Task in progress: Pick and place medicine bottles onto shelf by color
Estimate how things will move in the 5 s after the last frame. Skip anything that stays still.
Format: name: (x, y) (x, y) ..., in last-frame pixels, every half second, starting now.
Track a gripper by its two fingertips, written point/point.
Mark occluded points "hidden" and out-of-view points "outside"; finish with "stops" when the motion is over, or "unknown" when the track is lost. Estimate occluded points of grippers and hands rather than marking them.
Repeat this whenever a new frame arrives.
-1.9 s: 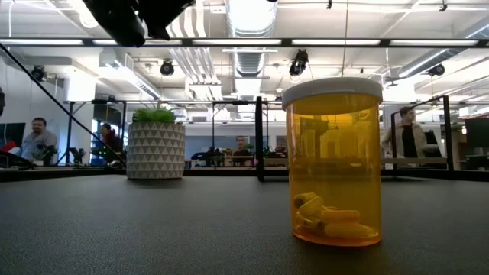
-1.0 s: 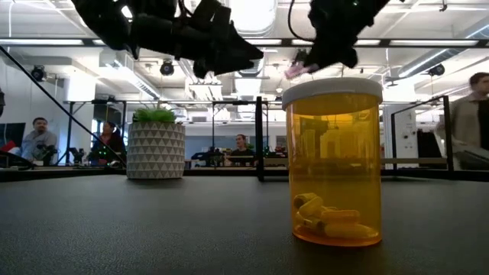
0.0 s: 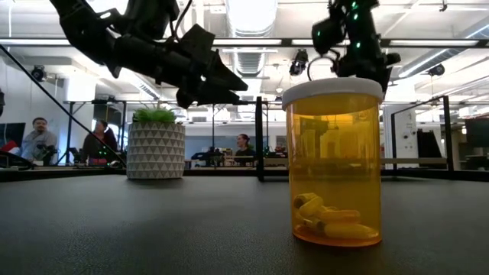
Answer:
right gripper: (364, 112)/(371, 109) (375, 121)/(376, 118) (385, 130)/(381, 127) (393, 137)/(384, 135) (389, 140)/(381, 137) (386, 142)/(378, 140) (386, 142)/(378, 141) (386, 142)/(378, 141) (388, 142)/(377, 140) (394, 143)/(372, 139) (389, 143)/(376, 140)

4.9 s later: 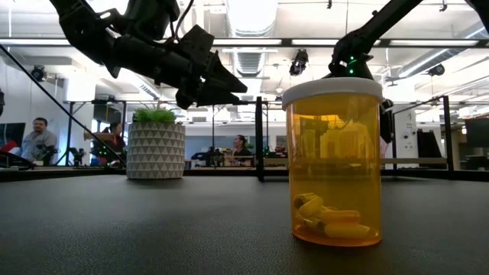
left gripper: (248, 90)/(246, 102) (248, 90)/(246, 102) (248, 89)/(246, 102) (248, 89)/(246, 102) (248, 89)/(246, 102) (248, 89)/(246, 102) (248, 89)/(246, 102) (248, 87)/(245, 101) (248, 83)/(243, 98) (249, 79)/(241, 95) (259, 62)/(253, 86)
right gripper: (388, 143)/(377, 141) (394, 142)/(372, 139) (397, 142)/(372, 139) (397, 142)/(371, 139) (399, 141)/(370, 138) (398, 139)/(369, 136) (397, 136)/(367, 133) outside outside outside outside

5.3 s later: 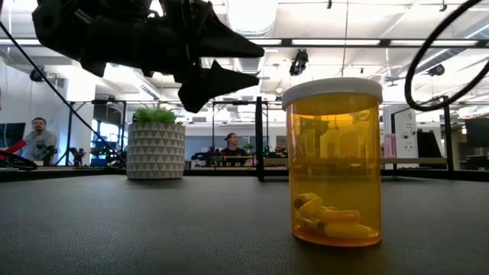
left gripper: (264, 52)/(260, 81) (266, 40)/(263, 73) (265, 38)/(262, 71) outside outside outside outside outside outside outside outside

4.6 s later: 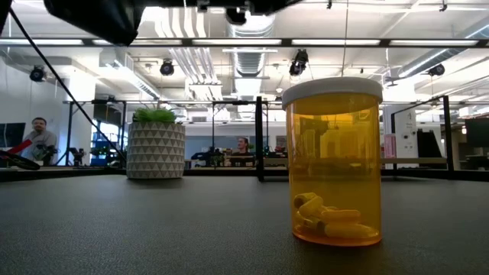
pink medicine bottle: hidden hidden hidden hidden hidden hidden (303, 0) (336, 75) (385, 99) (398, 117) (411, 135)
left gripper: outside outside outside outside outside outside (300, 18)/(274, 27) (299, 30)/(273, 36) (296, 37)/(270, 43) (293, 37)/(266, 41) (289, 37)/(261, 39)
right gripper: outside outside outside outside outside outside outside (346, 71)/(353, 68) (391, 92)/(399, 89) (402, 110)/(410, 107) (413, 129)/(422, 125)

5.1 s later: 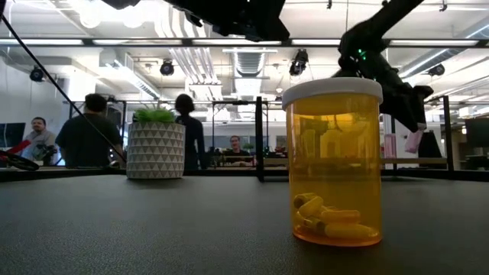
pink medicine bottle: (414, 139) (411, 139) (383, 128) (378, 65) (358, 21) (342, 17) (343, 17) (336, 9) hidden hidden (328, 2)
left gripper: (289, 37)/(260, 39) (289, 15)/(283, 51) (287, 36)/(280, 63) (327, 29)/(323, 31) (344, 26)/(341, 29) (345, 24)/(342, 27) (341, 21)/(339, 25) (334, 10)/(331, 15) outside outside (324, 4)/(322, 9)
right gripper: (415, 132)/(424, 129) (409, 133)/(421, 130) (380, 121)/(390, 119) (384, 56)/(393, 60) (364, 12)/(364, 30) (346, 9)/(349, 26) (347, 9)/(351, 22) (342, 1)/(347, 6) outside outside outside

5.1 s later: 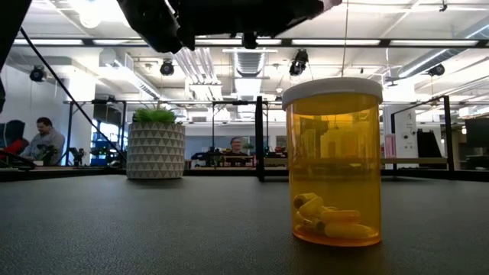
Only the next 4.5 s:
pink medicine bottle: (328, 2) (325, 10) (326, 8) (327, 7) (328, 5) hidden hidden (327, 1) (338, 19) hidden
left gripper: (324, 4)/(322, 9) (322, 11)/(320, 16) (324, 9)/(321, 14) (325, 7)/(322, 12) (326, 5)/(324, 9) (332, 0)/(329, 2) (330, 0)/(327, 1) (330, 4)/(327, 6) (321, 40)/(315, 40) (317, 63)/(300, 68)
right gripper: outside (334, 0)/(338, 5) (334, 0)/(339, 4) (335, 0)/(340, 3) (334, 0)/(338, 3) (326, 0)/(329, 8) (327, 1)/(329, 8) (332, 0)/(335, 6) (352, 28)/(350, 19) (369, 69)/(372, 63)

